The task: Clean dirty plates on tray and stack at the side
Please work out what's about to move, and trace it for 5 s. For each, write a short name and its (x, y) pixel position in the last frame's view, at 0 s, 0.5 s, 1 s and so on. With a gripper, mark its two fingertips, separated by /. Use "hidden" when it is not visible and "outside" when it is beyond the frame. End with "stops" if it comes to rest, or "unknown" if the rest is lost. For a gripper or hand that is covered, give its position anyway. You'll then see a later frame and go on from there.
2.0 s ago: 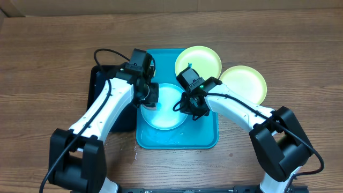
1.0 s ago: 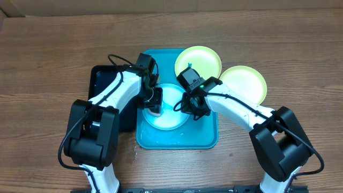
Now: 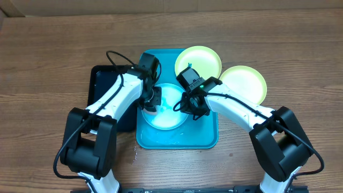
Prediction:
green and pink sponge: (152, 106) (160, 107) (160, 102) (161, 102) (164, 102) (164, 98) (160, 109) (136, 97) (118, 99) (112, 112) (113, 113)
robot's left gripper: (151, 104)/(151, 104) (163, 105)/(163, 105) (170, 95)/(170, 95) (155, 107)/(155, 107) (173, 104)/(173, 103) (156, 102)/(157, 102) (161, 109)/(162, 109) (157, 93)/(157, 93) (110, 98)/(110, 98) (109, 114)/(116, 111) (98, 80)/(107, 76)

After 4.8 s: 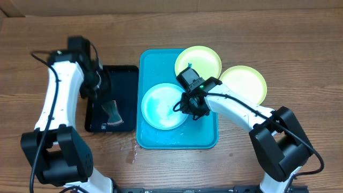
light blue plate: (165, 106) (164, 106) (166, 102) (141, 79) (108, 64) (99, 38) (96, 31) (95, 31) (96, 31) (103, 41) (115, 59)
robot's left gripper: (104, 94)/(112, 90) (77, 82)/(106, 71) stops
robot's right gripper: (187, 110)/(194, 111) (189, 110)/(190, 111) (191, 107)/(191, 107) (168, 80)/(168, 80) (137, 67)/(138, 67) (131, 32)/(131, 32) (128, 30)/(128, 30) (128, 30)/(128, 30) (128, 30)/(128, 30) (128, 30)/(128, 30) (139, 50)/(139, 50)

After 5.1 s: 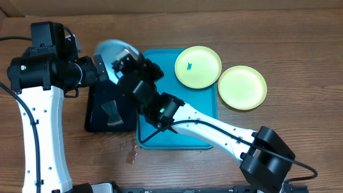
light blue plate: (117, 62) (129, 70) (183, 74) (238, 78) (245, 85) (243, 87) stops
robot's right gripper: (144, 59)/(144, 59) (160, 64)/(160, 64) (226, 62)/(226, 62) (272, 88)/(272, 88) (268, 96)/(272, 100) (259, 90)/(276, 103) (228, 68)/(245, 74) (213, 61)/(231, 63) (216, 62)/(228, 63) (218, 68)/(225, 68) (219, 69)/(224, 69)

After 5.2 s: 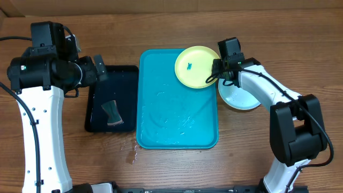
yellow plate with blue stain: (198, 67) (198, 67) (198, 67) (195, 72) (185, 80) (174, 95) (173, 100) stops
robot's right gripper: (219, 69)/(224, 69) (219, 71)/(223, 71) (220, 71)/(222, 71) (220, 71)/(220, 71) (209, 84)/(209, 84) (197, 102)/(197, 102) (191, 95)/(202, 97) (189, 98)/(206, 101) (196, 100)/(200, 100) (194, 97)/(202, 97) (192, 97)/(201, 98)

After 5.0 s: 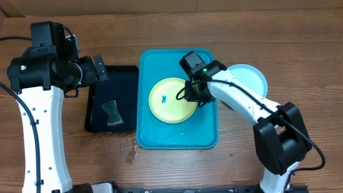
green and pink sponge: (113, 113) (113, 113) (113, 113) (113, 113) (113, 113) (113, 113) (113, 113) (113, 113) (112, 108) (111, 101) (112, 100)
robot's left gripper: (76, 82)/(105, 71) (76, 82)/(105, 71) (76, 82)/(105, 71) (76, 82)/(105, 71) (78, 75)/(102, 65) (99, 103)/(109, 98) (106, 112)/(112, 109) (107, 114)/(112, 111) (113, 116)/(114, 116) (107, 88)/(108, 88) (112, 102)/(112, 102)
robot's right gripper: (192, 97)/(201, 98) (194, 99)/(200, 99) (197, 103)/(201, 103) stops

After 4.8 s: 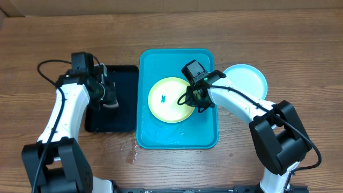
yellow plate with blue stain: (171, 100) (171, 100) (171, 100) (171, 100) (171, 100) (168, 100) (167, 100) stops
green and pink sponge: (110, 96) (113, 102) (113, 103) (114, 104) (111, 98) (103, 77) (112, 75) (134, 75) (152, 81) (155, 86) (154, 90)
robot's left gripper: (110, 97)/(110, 97) (108, 101)/(116, 99) (109, 102)/(115, 101) (112, 104)/(116, 103) (110, 95)/(110, 95) (103, 77)/(103, 77) (113, 75)/(114, 75) (132, 76)/(132, 76) (154, 82)/(154, 82) (155, 85)/(155, 85) (154, 89)/(154, 89)
robot's right gripper: (195, 102)/(198, 102) (195, 102)/(198, 103) (195, 102)/(198, 102) (195, 102)/(198, 103) (191, 103)/(197, 104) (188, 104)/(194, 105) (189, 107)/(192, 107) (188, 104)/(188, 104) stops

